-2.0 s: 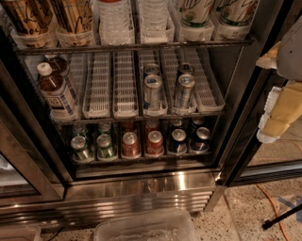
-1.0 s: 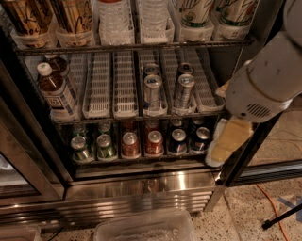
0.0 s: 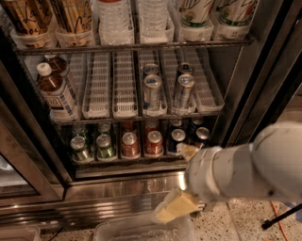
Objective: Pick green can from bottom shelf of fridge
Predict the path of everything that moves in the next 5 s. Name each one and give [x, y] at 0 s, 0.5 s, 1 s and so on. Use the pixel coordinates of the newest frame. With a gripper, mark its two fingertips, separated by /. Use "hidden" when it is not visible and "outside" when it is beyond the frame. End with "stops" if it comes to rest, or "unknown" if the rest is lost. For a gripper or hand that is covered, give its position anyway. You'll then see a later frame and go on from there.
robot gripper with yellow fingers: [178, 147]/[155, 219] [170, 145]/[144, 217] [161, 151]/[132, 220] [154, 154]/[119, 216] [147, 156]/[107, 213] [140, 151]/[96, 207] [138, 152]/[93, 207] [124, 155]/[81, 210] [114, 161]/[71, 214] [110, 165]/[67, 216] [110, 166]/[67, 217]

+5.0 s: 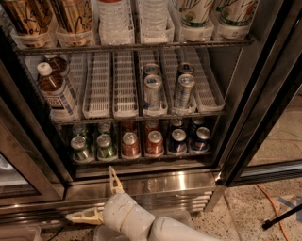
green can: [106, 146] [106, 146] [106, 146] [106, 146] [106, 146] [106, 146] [106, 146] [106, 144] [107, 140] [107, 137] [107, 141]
robot gripper with yellow fingers: [110, 166]/[67, 217] [112, 161]/[71, 207] [115, 153]/[76, 194] [115, 150]/[82, 188] [110, 152]/[81, 181] [105, 155]/[85, 175] [107, 153]/[82, 177] [106, 152]/[80, 176] [103, 146]/[79, 169] [100, 141]/[77, 165] [95, 141]/[71, 165]

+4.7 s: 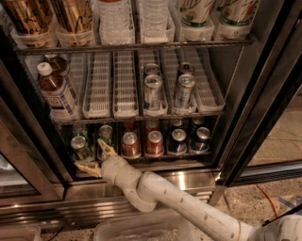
green can: [107, 137] [107, 144] [108, 145] [109, 144] [110, 141] [110, 136] [109, 134] [109, 134] [108, 134] [107, 135] [106, 136]
robot gripper with yellow fingers: [99, 140]/[75, 164] [93, 142]/[69, 166] [92, 142]/[67, 165] [92, 141]/[68, 163] [94, 139]/[71, 160] [96, 137]/[73, 158] [97, 136]/[74, 157] [95, 135]/[72, 157] [94, 135]/[71, 156] [93, 136]/[71, 156] [91, 137]/[71, 154]

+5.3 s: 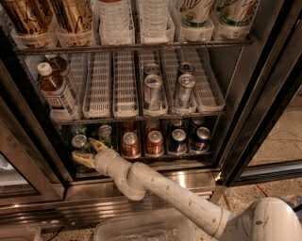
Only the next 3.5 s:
green can: [82, 147] [82, 148] [84, 147] [83, 146] [85, 149] [101, 157] [112, 168] [115, 173]
green can: [107, 137] [107, 138] [106, 138] [106, 143] [107, 145] [107, 147] [109, 149] [108, 149]
green can: [81, 133] [81, 134] [82, 134] [82, 139] [81, 143] [82, 147] stops
green can: hidden hidden [107, 126] [107, 130] stops
robot gripper with yellow fingers: [90, 139]/[72, 153] [89, 139]/[72, 153] [90, 137]/[73, 152] [89, 135]/[71, 154] [92, 137]/[75, 158] [106, 145]/[93, 167] [117, 155]/[106, 180] [120, 158]/[110, 186]

